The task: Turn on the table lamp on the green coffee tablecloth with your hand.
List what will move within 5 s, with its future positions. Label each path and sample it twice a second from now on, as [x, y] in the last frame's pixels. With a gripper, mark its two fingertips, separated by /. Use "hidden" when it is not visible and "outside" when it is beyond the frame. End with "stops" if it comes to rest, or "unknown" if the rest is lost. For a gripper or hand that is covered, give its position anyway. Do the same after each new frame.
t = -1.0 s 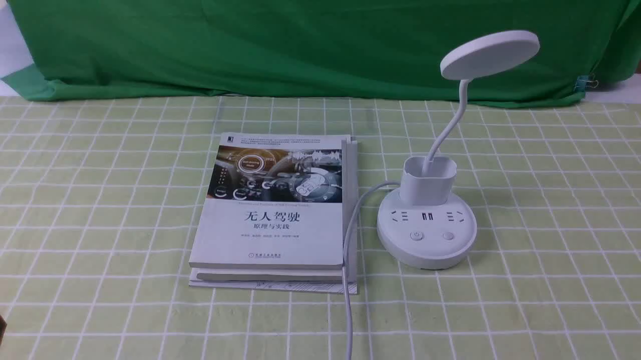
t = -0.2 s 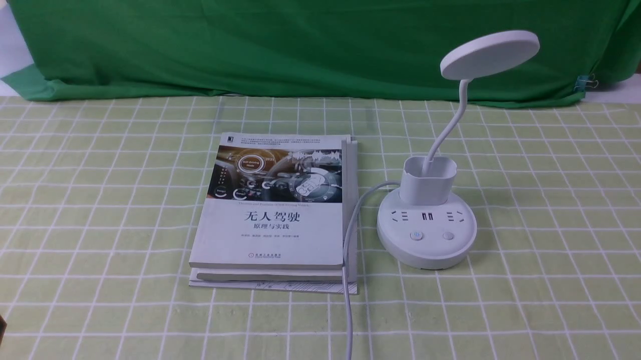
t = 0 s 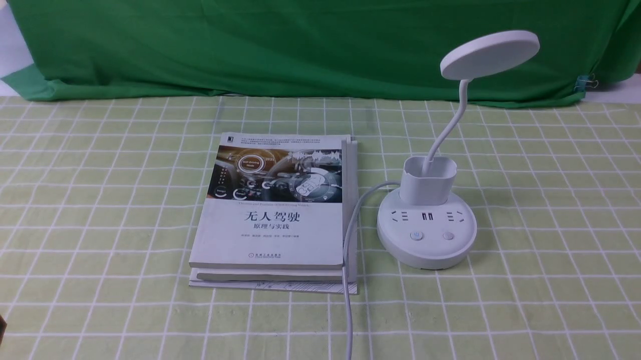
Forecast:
robot's right gripper: outside outside outside outside outside outside [554, 262]/[556, 261] [463, 224]/[465, 223] [450, 225]/[452, 225] [447, 235]/[449, 235] [445, 234]/[447, 234]

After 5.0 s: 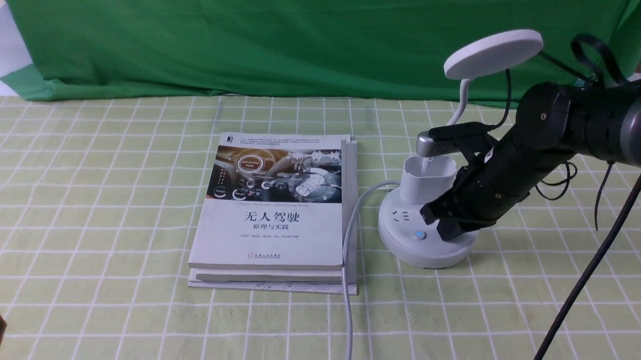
robot's right gripper: [445, 234]/[447, 234] [449, 220]/[451, 220] [481, 249]/[483, 248] [563, 287]/[567, 286] [633, 217]/[639, 215] outside outside outside outside stops

